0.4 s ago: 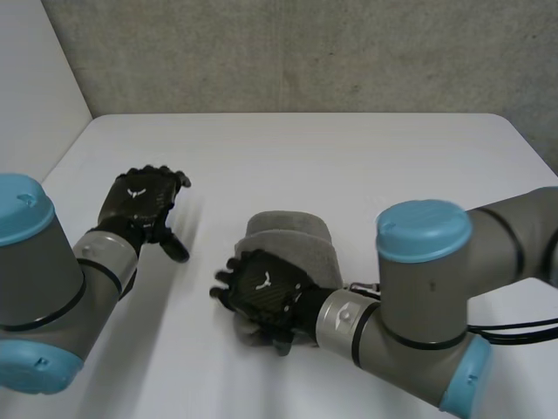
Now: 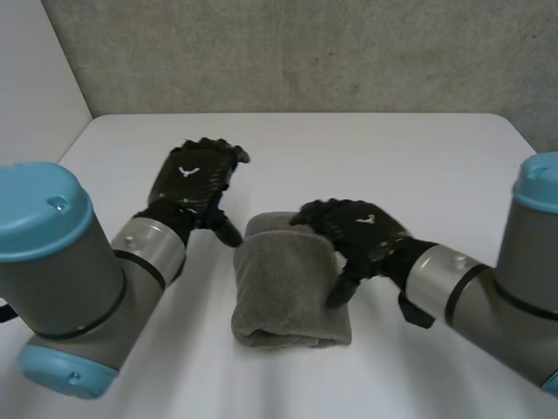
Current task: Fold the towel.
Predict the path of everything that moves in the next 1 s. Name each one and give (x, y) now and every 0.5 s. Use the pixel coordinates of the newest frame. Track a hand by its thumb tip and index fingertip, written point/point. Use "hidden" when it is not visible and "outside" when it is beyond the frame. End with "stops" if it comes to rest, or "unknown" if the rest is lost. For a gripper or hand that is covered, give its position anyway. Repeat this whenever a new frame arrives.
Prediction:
left robot hand: (237, 243)/(247, 160) (255, 313)/(263, 238) (238, 285)/(250, 210)
right robot hand: (330, 305)/(291, 223) (323, 317)/(303, 239) (326, 296)/(308, 217)

